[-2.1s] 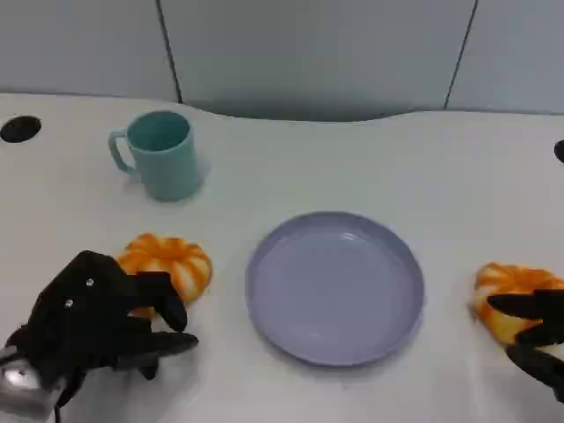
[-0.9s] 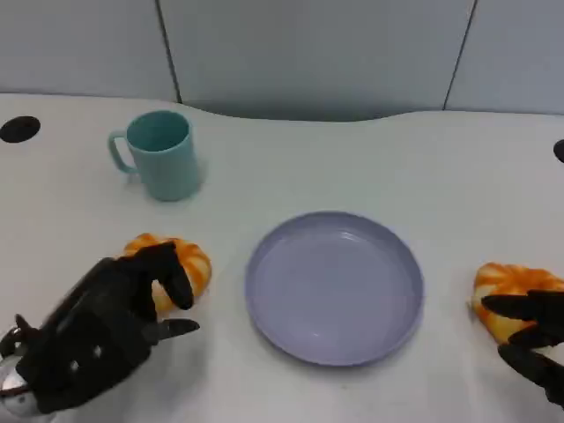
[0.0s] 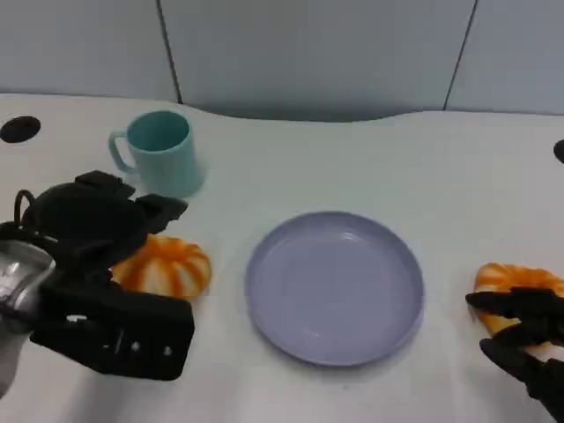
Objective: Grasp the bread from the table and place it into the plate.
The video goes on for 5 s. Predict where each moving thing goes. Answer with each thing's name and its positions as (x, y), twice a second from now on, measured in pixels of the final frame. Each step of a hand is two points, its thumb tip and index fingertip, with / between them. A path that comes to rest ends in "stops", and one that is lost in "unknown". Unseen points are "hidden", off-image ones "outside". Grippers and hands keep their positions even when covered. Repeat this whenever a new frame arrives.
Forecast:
orange striped ring bread: (163, 274) (163, 274) (162, 264) (161, 253) (162, 250) (163, 213) (182, 167) (251, 174) (315, 223) (327, 250) (343, 229)
left robot hand: (146, 301)/(186, 206) (152, 291)/(181, 236) (149, 286)/(174, 236) (147, 280)/(167, 236) (147, 276)/(165, 234) (150, 242)/(166, 198) (169, 206)/(186, 153) (229, 222)/(257, 159) (284, 262)/(323, 211) (290, 280)/(339, 244) (285, 270)/(356, 228)
right robot hand: (480, 343)/(466, 298) (482, 345)/(468, 298) (486, 343)/(472, 295) (490, 341)/(475, 292) (493, 339)/(477, 289) (489, 338)/(474, 288) (483, 336)/(469, 287) (478, 333)/(466, 286) (477, 335)/(464, 288) (472, 336)/(460, 290) (469, 336)/(458, 289)

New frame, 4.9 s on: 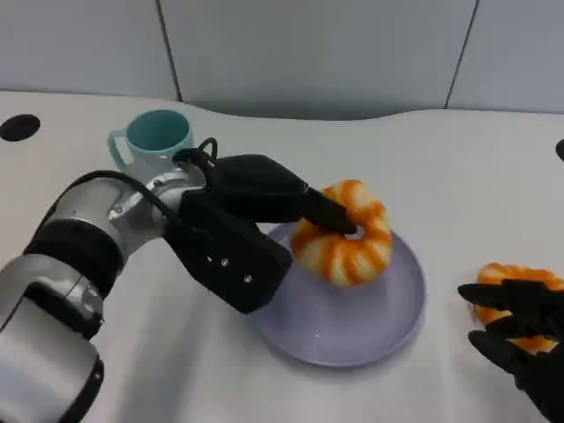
orange striped ring bread: (342, 233) (349, 217) (331, 203) (306, 225) (302, 231) (302, 239) (302, 256) (302, 279) stops
left robot hand: (289, 264)/(355, 231) (267, 291)/(361, 216) (237, 275)/(345, 203) (215, 285)/(321, 225) (213, 289)/(315, 232) (214, 293)/(314, 240) (219, 297)/(311, 252) (228, 297)/(316, 254) (234, 283)/(305, 237) (231, 256)/(234, 228) (200, 298)/(182, 281)
right robot hand: (469, 336)/(458, 289) (468, 337)/(457, 291) (469, 336)/(457, 290) (469, 335)/(457, 289) (469, 335)/(457, 289) (468, 334)/(457, 287) (468, 334)/(457, 287) (468, 332)/(458, 286) (470, 334)/(458, 286) (475, 340)/(461, 291) (481, 346)/(467, 296)

